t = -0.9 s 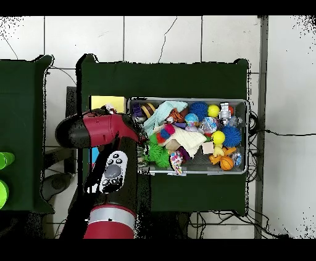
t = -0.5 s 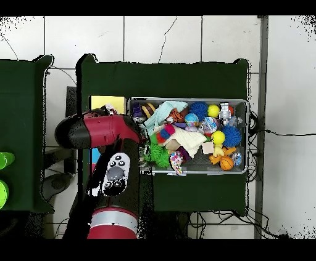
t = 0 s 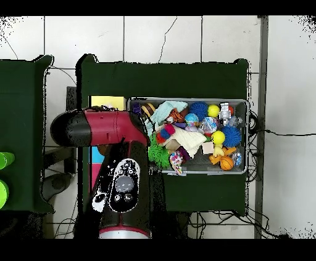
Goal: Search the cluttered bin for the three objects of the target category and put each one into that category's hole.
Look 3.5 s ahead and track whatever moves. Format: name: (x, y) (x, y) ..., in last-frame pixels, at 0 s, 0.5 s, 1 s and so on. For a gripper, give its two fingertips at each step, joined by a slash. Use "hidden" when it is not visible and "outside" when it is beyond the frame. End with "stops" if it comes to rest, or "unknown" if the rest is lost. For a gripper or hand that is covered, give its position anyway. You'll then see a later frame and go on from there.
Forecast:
gripper: (104, 111)/(112, 110) (127, 87)/(139, 88) (184, 87)/(196, 88) (195, 110)/(206, 111) (170, 133)/(179, 133) (160, 147)/(168, 145) (160, 150)/(168, 147) (164, 145)/(173, 141)

